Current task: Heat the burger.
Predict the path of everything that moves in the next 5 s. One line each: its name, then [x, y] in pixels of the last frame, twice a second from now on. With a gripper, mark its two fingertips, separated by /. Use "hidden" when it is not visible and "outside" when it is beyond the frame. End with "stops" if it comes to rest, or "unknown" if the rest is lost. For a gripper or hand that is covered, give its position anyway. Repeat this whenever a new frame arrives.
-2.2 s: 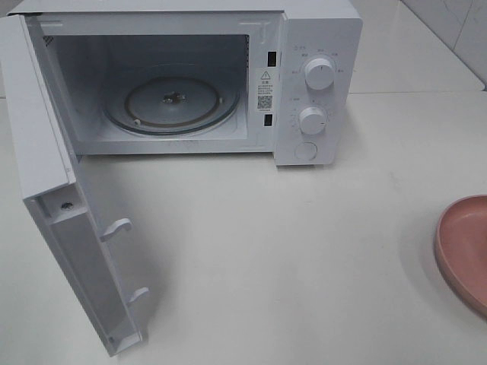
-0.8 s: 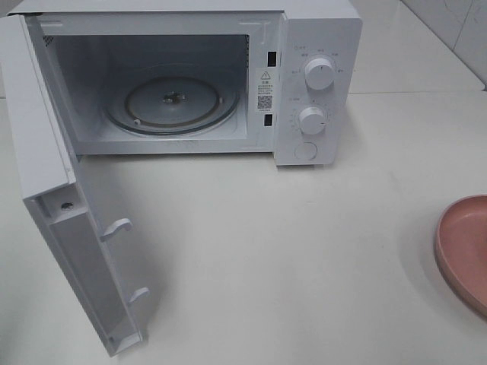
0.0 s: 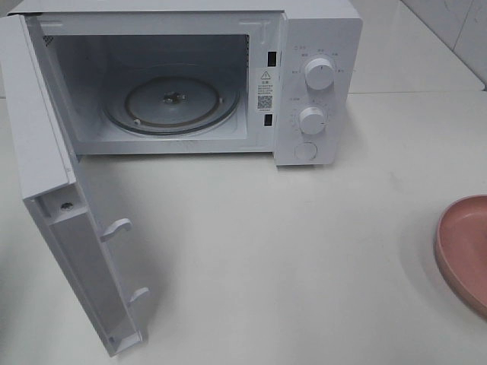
white microwave door: [65, 176] [65, 176] [65, 176] [65, 176] [95, 162] [118, 145] [137, 127] [153, 110] [154, 99] [154, 94] [154, 92]
black robot gripper: outside outside outside [11, 137]/[1, 201] [53, 151]/[38, 208] [100, 145]/[94, 195] [151, 125]/[163, 168] [197, 102]/[226, 138] [224, 74]/[263, 105] [248, 61]/[290, 93] [261, 59]/[304, 91]

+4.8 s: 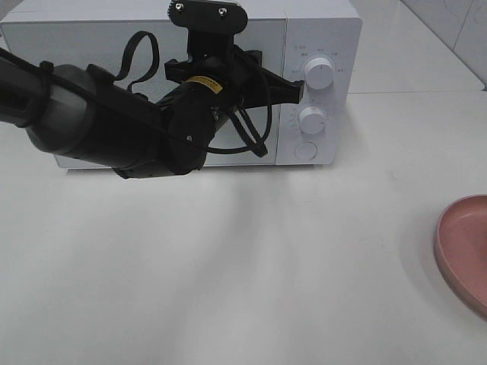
black robot gripper: [259, 59]/[301, 91] [264, 61]/[309, 90] [347, 142]/[350, 167] [336, 236]/[336, 280] [145, 190]/[206, 205] [0, 129]/[27, 136] outside outside outside outside outside

